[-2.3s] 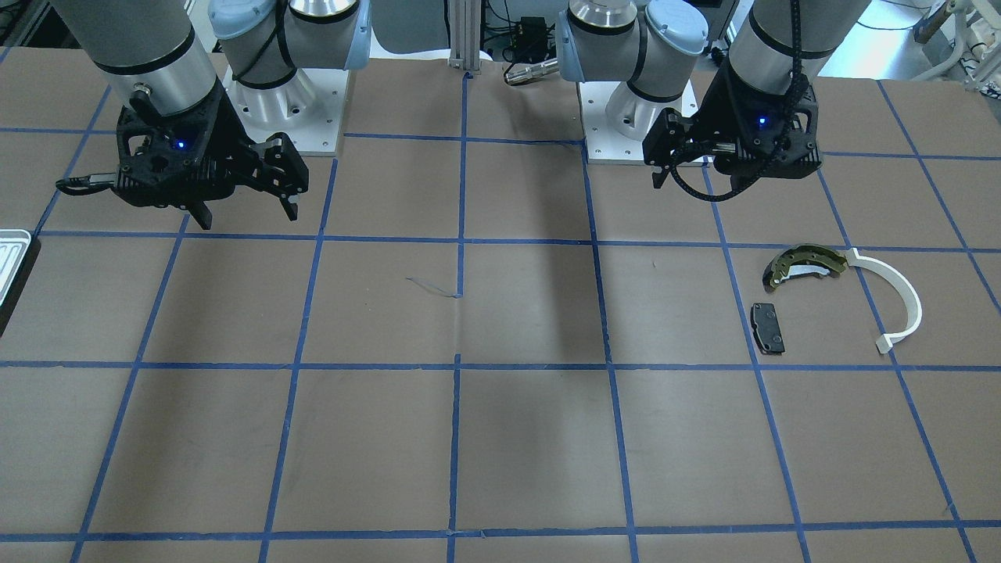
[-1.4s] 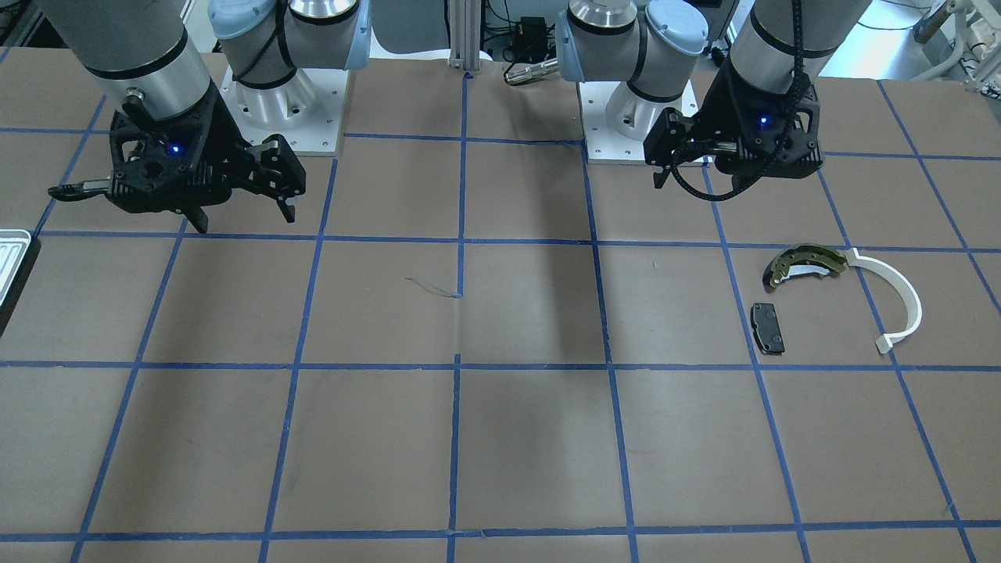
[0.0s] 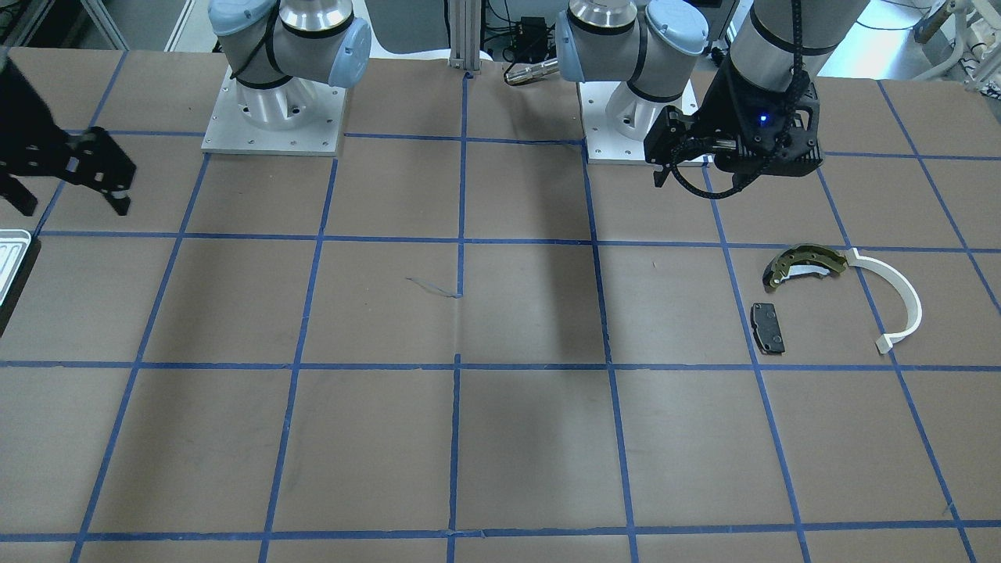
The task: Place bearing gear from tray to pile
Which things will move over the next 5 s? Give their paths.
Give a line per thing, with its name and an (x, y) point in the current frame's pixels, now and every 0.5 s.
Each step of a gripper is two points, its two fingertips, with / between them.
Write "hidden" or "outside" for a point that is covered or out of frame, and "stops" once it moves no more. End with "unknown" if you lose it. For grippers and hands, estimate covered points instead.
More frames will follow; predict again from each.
robot's right gripper: (123, 210)/(38, 210) (12, 202)/outside outside outside outside outside outside outside outside outside outside

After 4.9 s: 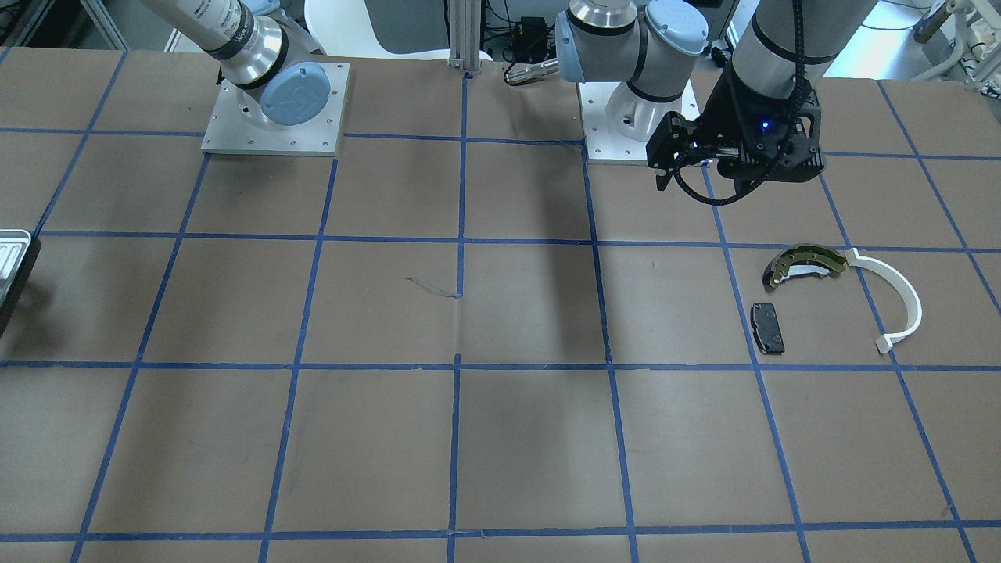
robot's left gripper: (732, 190)/(661, 187) (732, 190)/(662, 187) (739, 190)/(667, 188) (742, 190)/(670, 188) (740, 189)/(669, 188) (741, 189)/(669, 187) (741, 189)/(669, 187) (741, 190)/(670, 188) (739, 203)/(666, 201) (694, 209)/(624, 202) (588, 230)/(523, 218)
robot's right gripper: outside outside outside outside (42, 309)/(24, 314) (234, 316)/(218, 317) (408, 283)/(394, 281) (482, 280)/(469, 277) (492, 300)/(459, 291) (355, 328)/(300, 313) (136, 325)/(80, 309)

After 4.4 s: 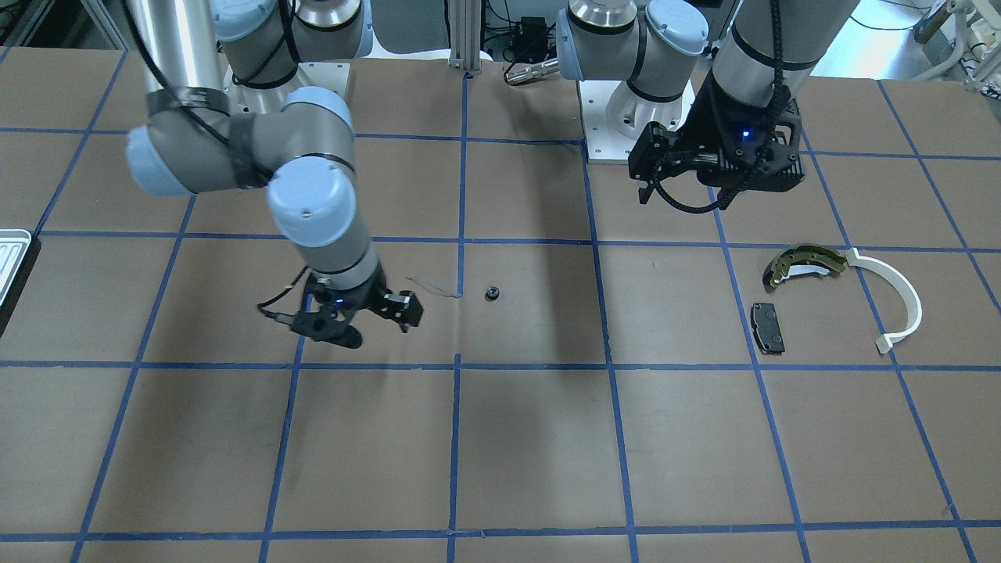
robot's left gripper: (713, 206)/(642, 201) (616, 222)/(549, 210) (535, 254)/(478, 240) (516, 266)/(464, 252) (511, 282)/(461, 267) (510, 288)/(463, 275) (506, 290)/(470, 280) (496, 288)/(484, 285) (535, 302)/(522, 299) (699, 331)/(685, 330) (835, 320)/(821, 320)
robot's right gripper: (404, 325)/(351, 311) (191, 330)/(135, 314) (28, 298)/outside outside outside outside outside outside outside outside outside

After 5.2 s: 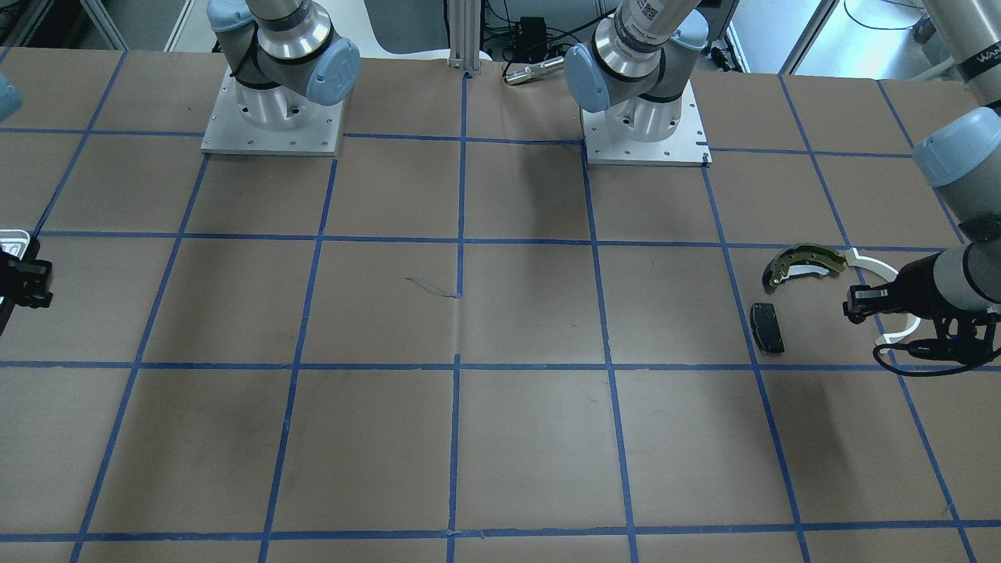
robot's left gripper: (857, 310)/(844, 310) (862, 294)/(850, 294) (852, 301)/(840, 301) (858, 303)/(833, 304) (876, 316)/(829, 317) (795, 331)/(738, 332) (624, 326)/(562, 322) (545, 311)/(487, 302) (536, 309)/(483, 299) (530, 304)/(481, 296) (516, 311)/(475, 304)
robot's right gripper: (48, 301)/(31, 300) (247, 303)/(231, 301) (419, 303)/(404, 301) (492, 300)/(478, 300) (505, 307)/(461, 309) (402, 314)/(337, 319) (334, 250)/(258, 255) (289, 183)/(207, 187) (279, 183)/(196, 188) (276, 194)/(193, 198) (277, 192)/(194, 197)

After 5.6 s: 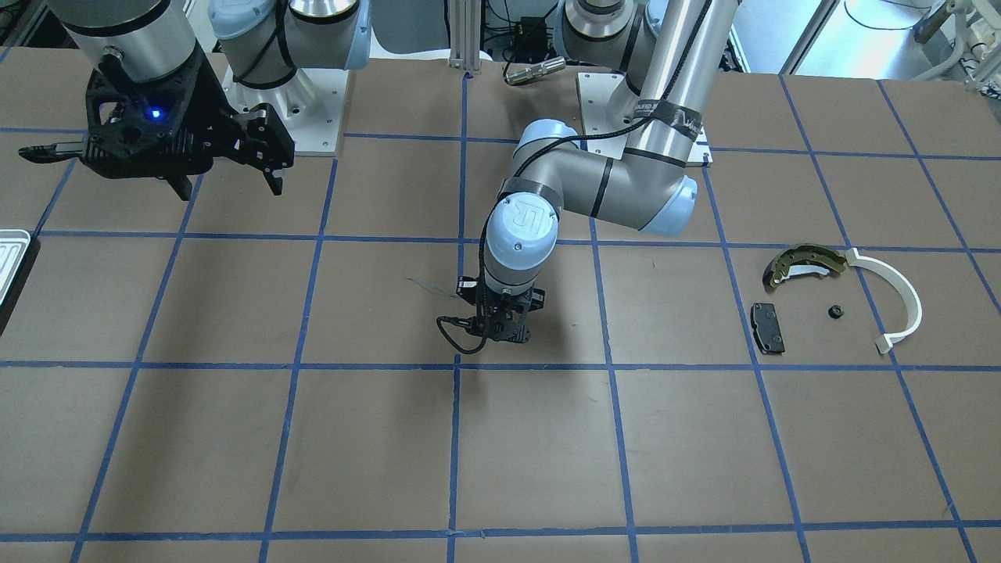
robot's left gripper: (505, 311)/(483, 307) (519, 316)/(505, 314) (638, 329)/(623, 326) (802, 328)/(787, 325) (827, 319)/(814, 318) (822, 313)/(809, 312) (821, 304)/(808, 303) (840, 305)/(803, 301) (865, 311)/(812, 304) (850, 306)/(795, 300) (788, 264)/(719, 258)

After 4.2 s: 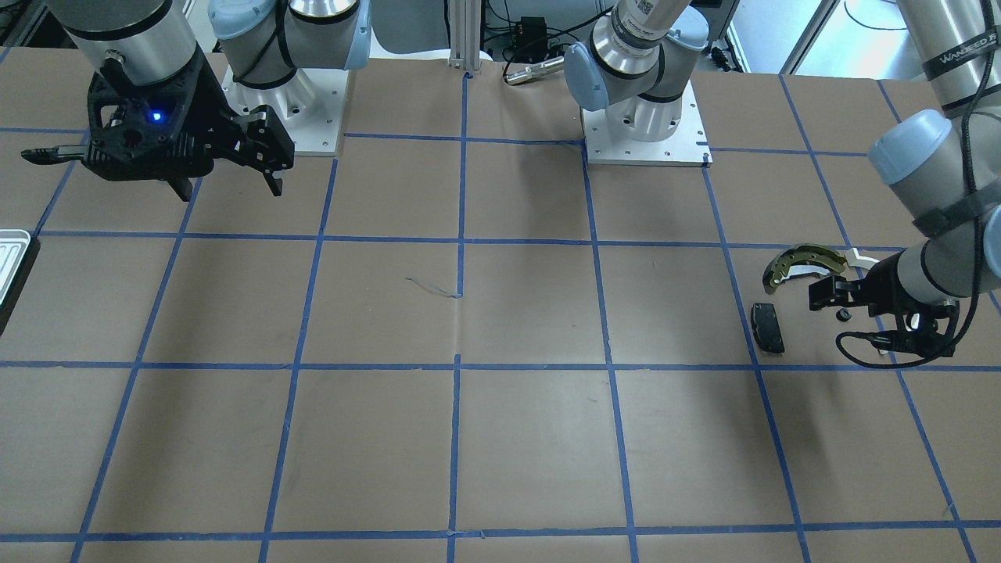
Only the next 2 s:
robot's left gripper: (864, 311)/(810, 305) (830, 297)/(769, 290) (757, 232)/(686, 226) (683, 208)/(613, 203) (675, 200)/(605, 194)

